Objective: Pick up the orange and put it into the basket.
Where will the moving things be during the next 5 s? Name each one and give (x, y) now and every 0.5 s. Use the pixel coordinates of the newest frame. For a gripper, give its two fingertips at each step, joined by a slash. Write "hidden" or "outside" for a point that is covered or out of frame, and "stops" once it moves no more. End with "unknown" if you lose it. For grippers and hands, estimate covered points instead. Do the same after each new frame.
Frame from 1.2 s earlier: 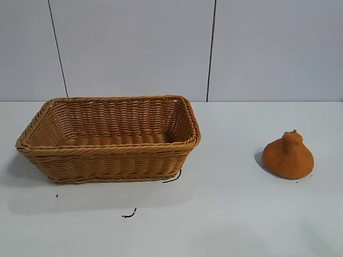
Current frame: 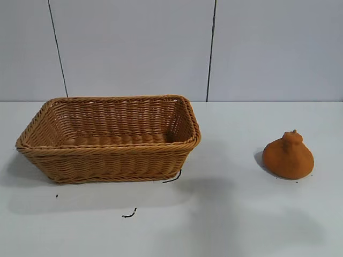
orange with knobby top: (288, 156) (288, 156) (288, 156) (290, 144) (293, 75) (244, 39) (147, 66) (123, 110) (117, 137) stops
black robot gripper: outside (276, 107)/(330, 109) (269, 141)/(321, 141) (278, 150)/(310, 143) (287, 82)/(307, 71) (237, 45)/(258, 34) (143, 75)/(160, 64) (106, 108)/(140, 96) (106, 99)/(152, 90) (184, 70)/(228, 66) outside

